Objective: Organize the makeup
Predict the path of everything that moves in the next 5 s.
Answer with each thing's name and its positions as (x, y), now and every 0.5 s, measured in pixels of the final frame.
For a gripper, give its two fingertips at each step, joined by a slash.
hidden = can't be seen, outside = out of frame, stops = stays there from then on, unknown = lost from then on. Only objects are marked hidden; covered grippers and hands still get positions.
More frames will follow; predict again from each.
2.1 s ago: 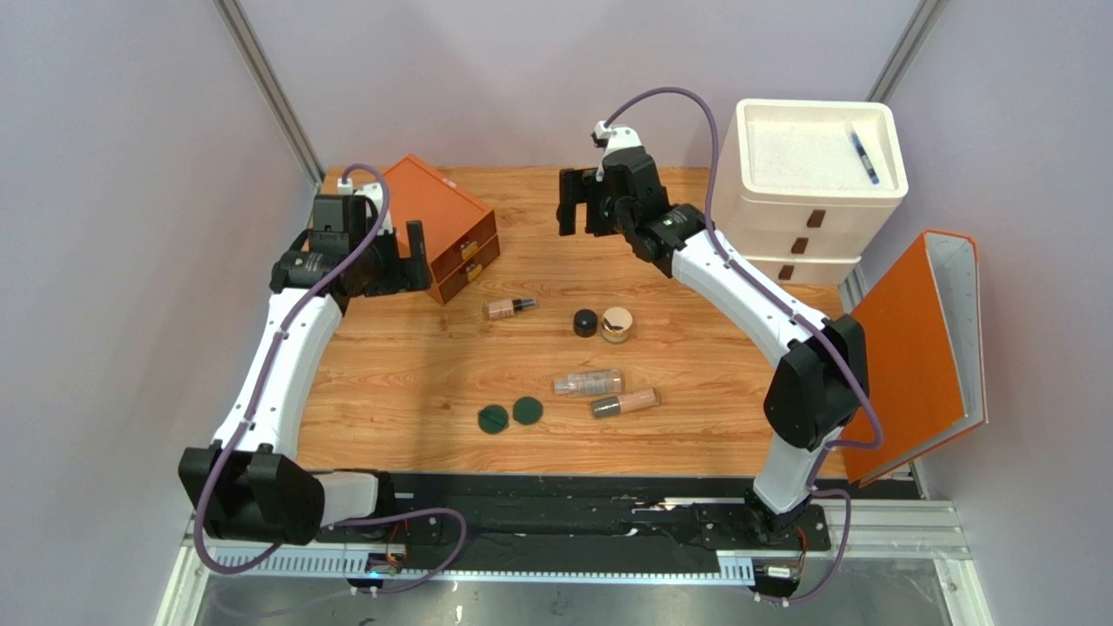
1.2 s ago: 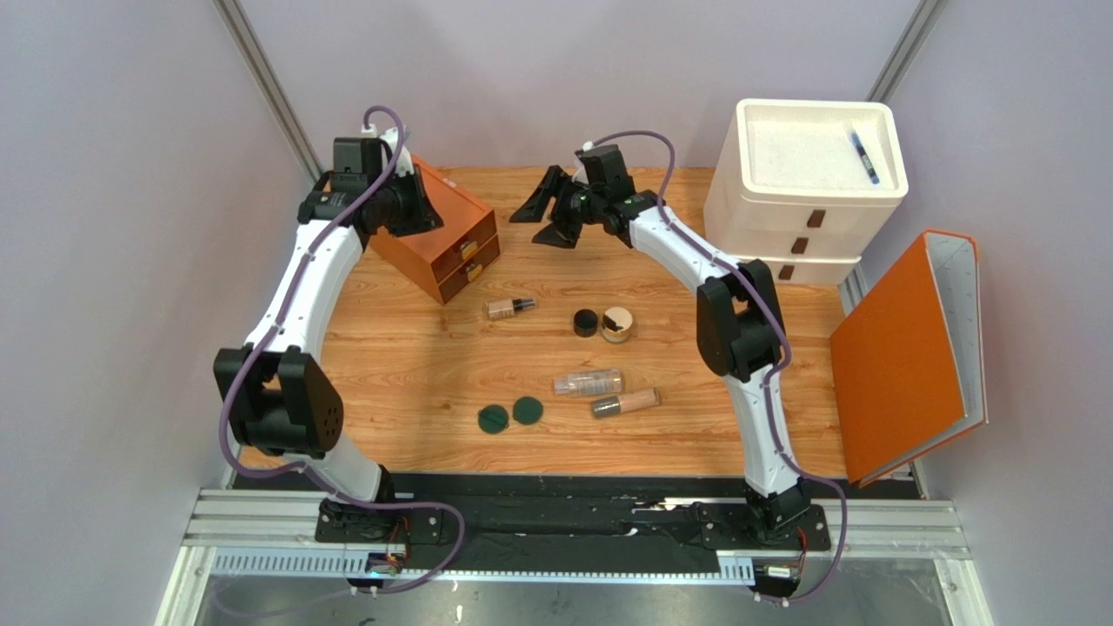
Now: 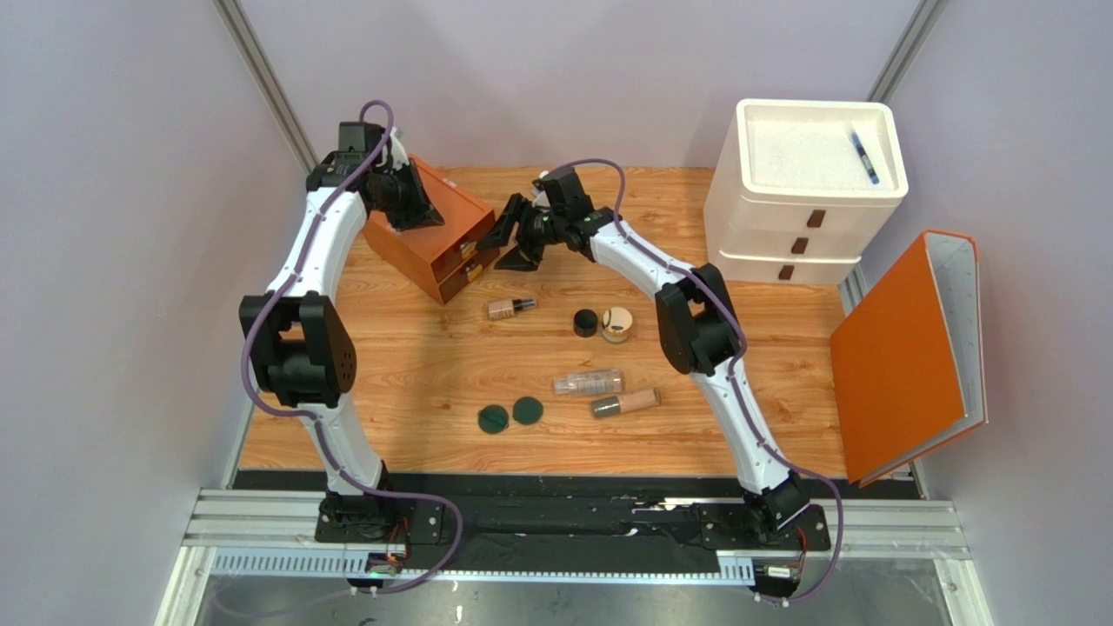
clear upper drawer: (443, 231) (443, 231) (443, 231) (443, 231) (445, 233) (458, 244) (486, 255) (494, 259) stops
robot's left gripper: (443, 220)/(443, 220) (444, 228)/(444, 228) (444, 238)/(444, 238) stops
robot's right gripper: (476, 249)/(493, 266) (476, 251)/(493, 268) (472, 247)/(489, 265) (462, 240)/(478, 257) (467, 255)/(472, 259) (488, 263)/(492, 265) (515, 271)/(521, 274) (538, 275)/(561, 278) (608, 338)/(638, 329) (598, 357)/(632, 338) (573, 396)/(598, 362)

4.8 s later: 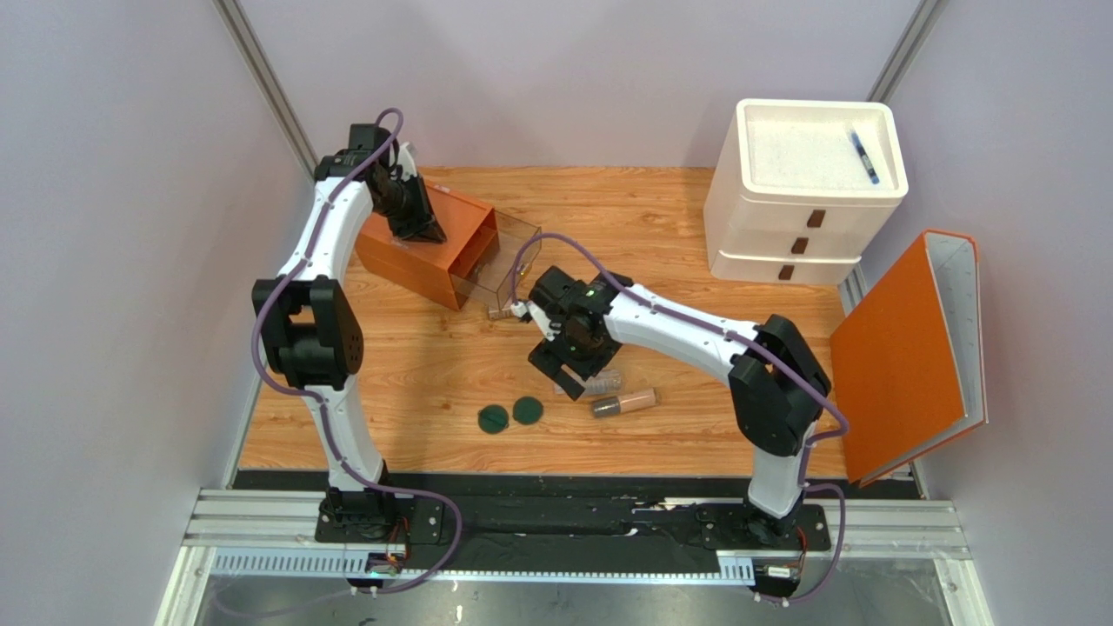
clear plastic bottle: (588, 383) (590, 379) (590, 369) (580, 321) (528, 247) (499, 230) (487, 255) (489, 268) (503, 270) stops
peach tube with grey cap: (626, 403) (626, 403) (643, 424) (662, 436) (680, 445) (696, 454) (708, 462) stops
robot's left gripper: (443, 239)/(445, 238) (445, 238)/(447, 237) (446, 238)/(449, 236) (448, 237)/(450, 236) (450, 235)/(453, 234) (454, 229)/(456, 228) (454, 226)/(457, 224) stops
robot's right gripper: (576, 396)/(603, 365) (579, 397)/(600, 366) (587, 372)/(595, 360) (571, 309)/(582, 295) (511, 217)/(526, 208) (493, 214)/(506, 218) (479, 236)/(503, 244) (512, 216)/(542, 225) (646, 276)/(686, 291) (689, 404)/(732, 426) (692, 448)/(727, 466)

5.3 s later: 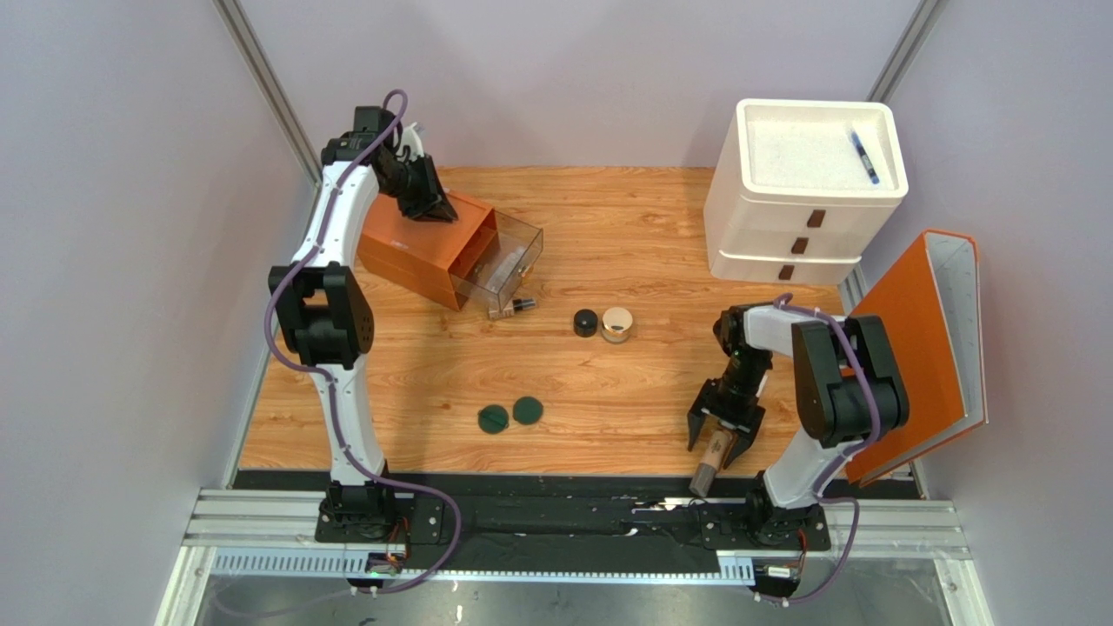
peach tube with grey cap: (711, 461) (703, 416) (607, 274) (530, 226) (495, 236) (475, 261) stops
robot's right gripper: (691, 449)/(723, 465) (696, 409)/(710, 414) (598, 240)/(611, 245) (523, 206)/(533, 213) (488, 223)/(498, 229) (485, 232)/(507, 247) (534, 212)/(555, 230) (550, 268)/(570, 291) (539, 265)/(555, 290) (522, 300)/(537, 320) (521, 302)/(534, 320)

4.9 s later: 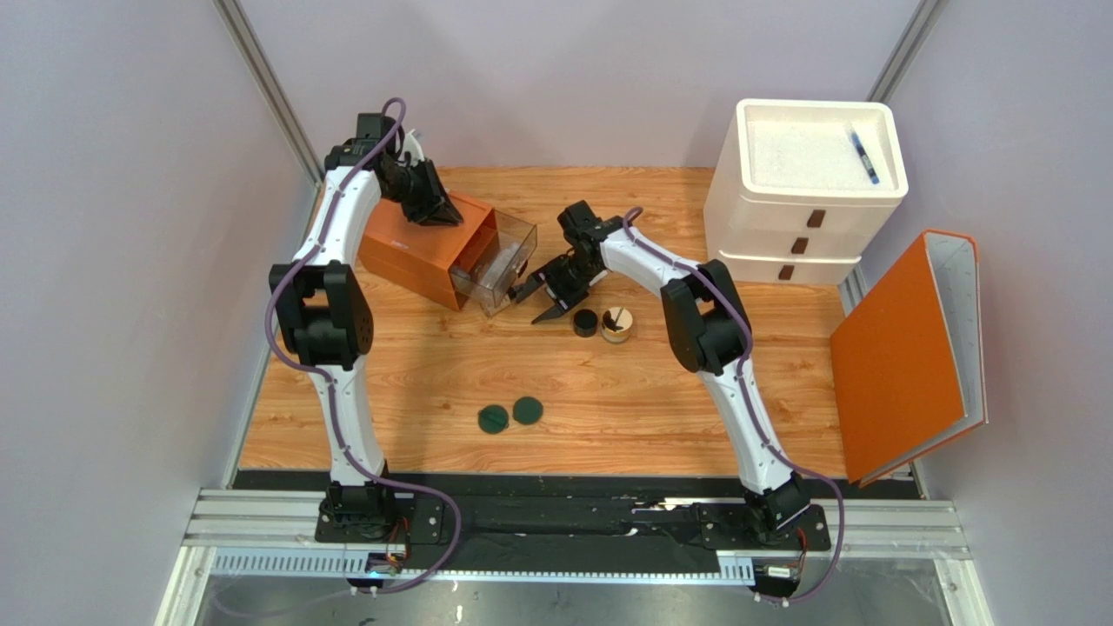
small foundation bottle with black cap: (503, 301) (504, 298) (506, 301) (512, 310) (513, 313) (518, 315) (554, 314) (545, 261) (534, 224) (501, 227) (483, 251)
robot's right gripper: (521, 302)/(534, 321) (539, 303)/(551, 320) (536, 276)/(547, 298) (519, 282)/(531, 303) (523, 297)/(530, 307) (531, 304)/(533, 307) (568, 300)/(571, 303) (562, 244)/(565, 247) (552, 202)/(554, 204) (503, 209)/(505, 211) (493, 230)/(501, 237)

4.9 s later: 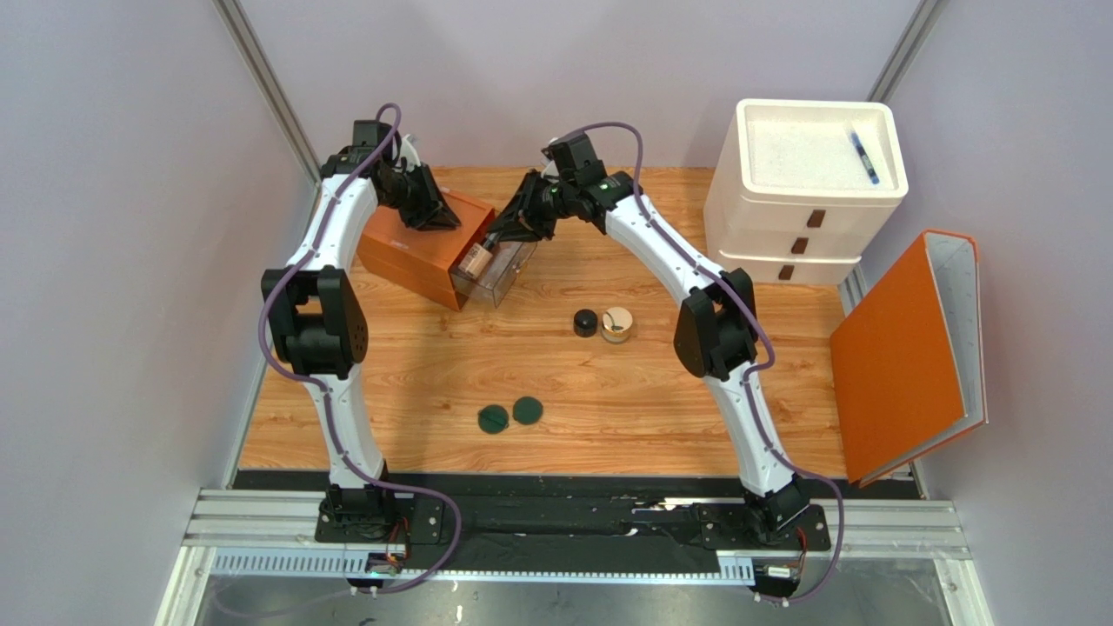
clear upper drawer: (492, 257) (492, 257) (492, 257) (492, 257) (492, 257) (492, 257) (492, 257) (488, 256) (455, 246) (443, 242) (443, 242)
small foundation bottle with black cap: (480, 256) (490, 237) (511, 231) (504, 233) (496, 243) (482, 257) (476, 263) (475, 260) hidden hidden hidden
robot's right gripper: (493, 231)/(498, 236) (494, 228)/(506, 239) (512, 213)/(522, 222) (519, 195)/(519, 195) (492, 231)/(492, 231) (484, 258)/(484, 258) (577, 221)/(577, 221) (529, 263)/(529, 263) (475, 263)/(475, 264) (471, 259)/(471, 259) (506, 269)/(510, 275)

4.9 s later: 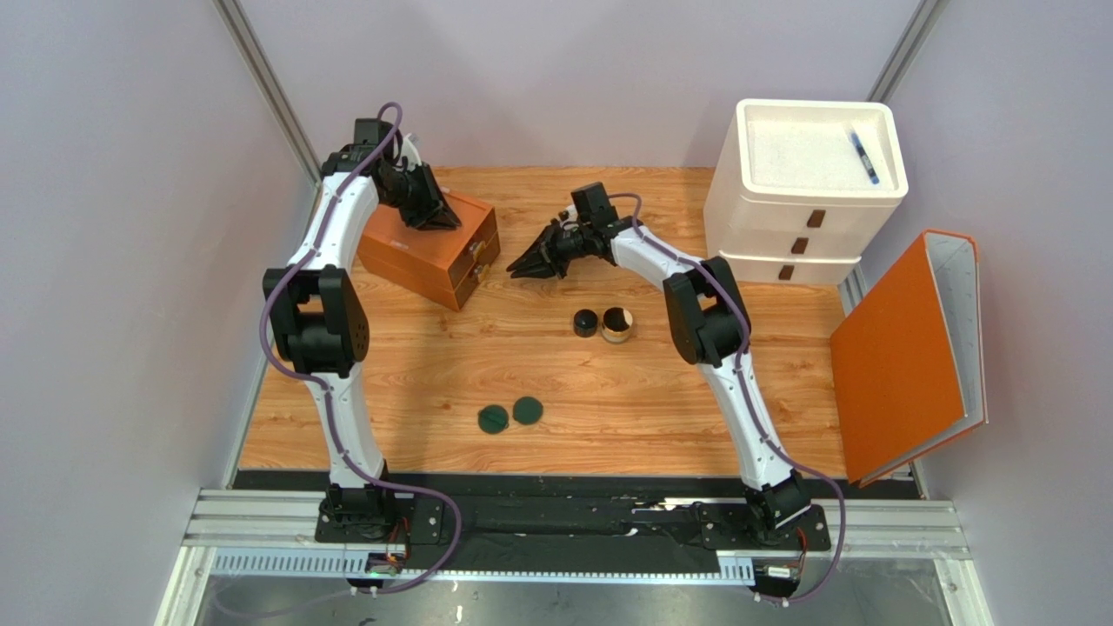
clear lower drawer: (445, 261) (445, 261) (445, 261) (445, 261) (473, 271) (501, 282) stops
robot's right gripper: (507, 271)/(510, 275) (498, 267)/(505, 280) (480, 267)/(489, 279) (480, 271)/(488, 283) (498, 278)/(503, 283) (536, 285)/(546, 292) (577, 261)/(604, 269) (611, 320)/(642, 320) (605, 323)/(635, 323) stops

